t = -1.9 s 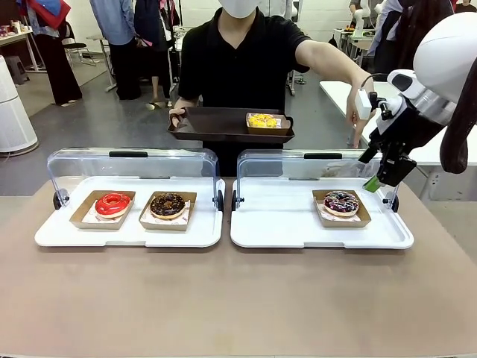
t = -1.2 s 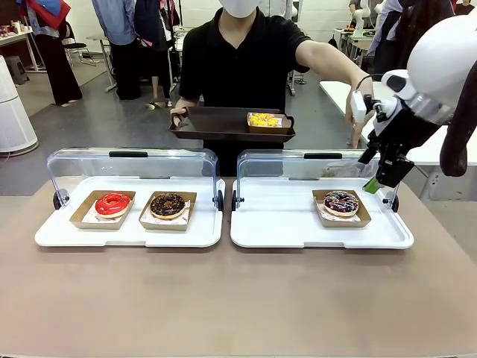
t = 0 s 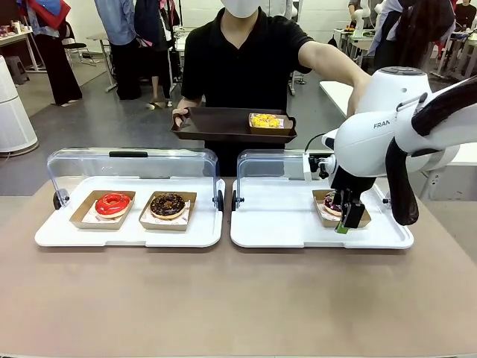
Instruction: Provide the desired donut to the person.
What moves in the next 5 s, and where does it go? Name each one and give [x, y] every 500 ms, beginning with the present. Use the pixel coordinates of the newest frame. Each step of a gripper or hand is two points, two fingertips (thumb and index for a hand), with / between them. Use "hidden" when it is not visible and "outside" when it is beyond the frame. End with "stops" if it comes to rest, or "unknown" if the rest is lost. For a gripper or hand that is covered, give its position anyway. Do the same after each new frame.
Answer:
dark-glazed donut with white drizzle in a paper box: [341, 208] [341, 208] [341, 208] [341, 208] [341, 208] [341, 208] [341, 208] [341, 208] [341, 209] [342, 211] [353, 210]
robot's right gripper: [337, 206]/[341, 233] [335, 205]/[339, 230] [336, 208]/[339, 234] [338, 219]/[340, 245] [332, 213]/[334, 237] [329, 213]/[332, 235] [327, 216]/[331, 238] [330, 221]/[333, 236] [329, 225]/[332, 236] [330, 230]/[330, 230] [332, 227]/[332, 227]

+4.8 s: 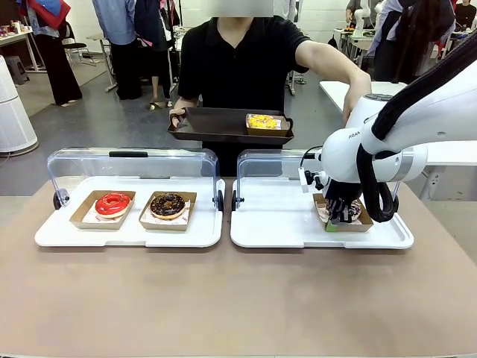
dark-glazed donut with white drizzle in a paper box: [343, 212] [369, 208] [390, 189] [395, 164] [391, 161] [391, 161] [391, 161] [391, 161] [362, 135] [272, 110] [241, 106]
yellow-glazed donut in a paper box: [267, 125] [268, 125] [268, 125] [269, 126] [270, 125] [275, 121] [280, 124] [283, 137] stops
dark brown serving tray: [230, 126] [231, 126] [232, 126] [232, 126] [234, 126] [237, 123] [237, 126] [235, 137] stops
human hand on the left: [184, 112]/[177, 125] [185, 112]/[178, 125] [186, 112]/[178, 125] [186, 112]/[179, 125] [188, 111]/[180, 124] [188, 108]/[180, 122] [178, 112]/[170, 127] [166, 122]/[161, 138] stops
human hand on the right: [346, 128]/[350, 149] [348, 122]/[352, 144] [346, 119]/[351, 137] [327, 121]/[332, 133] [301, 120]/[305, 132] [295, 112]/[300, 125] [302, 113]/[309, 127] [307, 123]/[314, 138] [308, 123]/[316, 138] [309, 121]/[316, 136] [309, 120]/[316, 134]
robot's right gripper: [330, 229]/[330, 229] [350, 227]/[350, 228] [376, 205]/[376, 206] [374, 175]/[374, 175] [373, 174]/[373, 175] [373, 174]/[373, 175] [373, 174]/[373, 175] [373, 174]/[373, 175] [353, 156]/[353, 157] [243, 119]/[243, 120] [195, 117]/[195, 118]

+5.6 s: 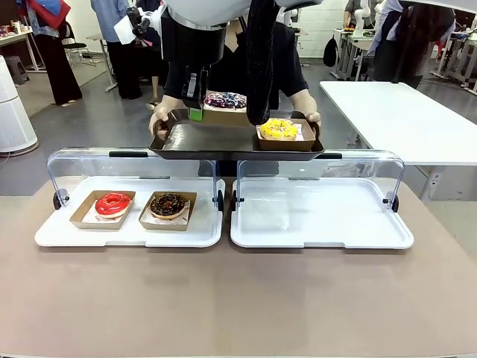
dark-glazed donut with white drizzle in a paper box: [224, 108] [223, 111] [210, 125] [208, 127] [210, 125] [213, 127] [214, 133] [212, 135] [208, 135] [207, 135] [210, 131]
yellow-glazed donut in a paper box: [285, 133] [284, 133] [283, 133] [282, 133] [281, 132] [281, 132] [279, 135] [278, 135] [273, 135] [272, 134] [273, 129]
dark brown serving tray: [236, 134] [236, 135] [235, 135] [233, 134] [233, 133] [232, 134] [232, 136] [230, 136] [226, 136] [225, 136] [227, 132]
human hand on the left: [166, 119]/[162, 136] [166, 119]/[161, 136] [165, 120]/[161, 136] [164, 119]/[160, 136] [164, 117]/[160, 135] [164, 118]/[160, 135] [164, 120]/[160, 137] [162, 121]/[158, 137] [158, 121]/[154, 138] [157, 122]/[152, 138] [159, 119]/[156, 135]
human hand on the right: [309, 119]/[317, 133] [309, 119]/[316, 133] [308, 119]/[315, 133] [307, 118]/[314, 133] [305, 117]/[313, 132] [304, 117]/[311, 132] [303, 118]/[310, 133] [301, 119]/[308, 134] [297, 119]/[304, 134] [296, 118]/[303, 134] [295, 114]/[302, 128]
robot's right gripper: [197, 117]/[197, 118] [196, 118]/[196, 119] [181, 136]/[181, 137] [182, 130]/[181, 131] [182, 131]/[182, 131] [190, 133]/[190, 134] [198, 129]/[190, 144] [196, 123]/[188, 140] [196, 120]/[187, 140] [225, 94]/[219, 115] [309, 105]/[307, 126]

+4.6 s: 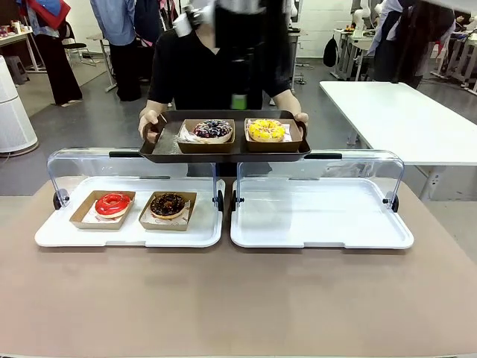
dark-glazed donut with white drizzle in a paper box: [207, 135] [210, 130] [229, 125] [269, 117] [301, 110] [332, 102] [352, 101] [385, 110] [402, 116] [417, 123] [417, 126]
yellow-glazed donut in a paper box: [272, 134] [274, 128] [284, 123] [312, 110] [322, 100] [332, 89] [341, 91] [370, 98] [387, 105] [401, 111] [402, 115]
dark brown serving tray: [225, 136] [228, 131] [245, 126] [275, 118] [301, 109] [328, 100] [348, 102] [379, 111] [395, 117] [408, 123] [409, 126]
human hand on the left: [157, 122]/[152, 138] [160, 118]/[157, 134] [179, 116]/[177, 132] [218, 114]/[222, 128] [268, 113]/[270, 123] [317, 112]/[318, 119] [347, 114]/[345, 122] [389, 122]/[391, 128] [405, 128]/[410, 137] [423, 137]/[432, 146] [424, 139]/[432, 149]
human hand on the right: [296, 118]/[303, 133] [295, 113]/[302, 127] [300, 108]/[306, 121] [312, 98]/[320, 107] [317, 88]/[322, 96] [322, 79]/[324, 86] [326, 81]/[332, 87] [350, 90]/[353, 95] [366, 96]/[369, 101] [380, 102]/[383, 107] [382, 106]/[385, 111]
robot's right gripper: [242, 87]/[237, 109] [318, 113]/[317, 135] [345, 115]/[342, 138] [345, 116]/[341, 138] [345, 116]/[341, 138] [345, 116]/[341, 138] [345, 111]/[342, 134] [385, 113]/[389, 136] [400, 131]/[417, 153] [422, 134]/[438, 154] [431, 129]/[447, 150]

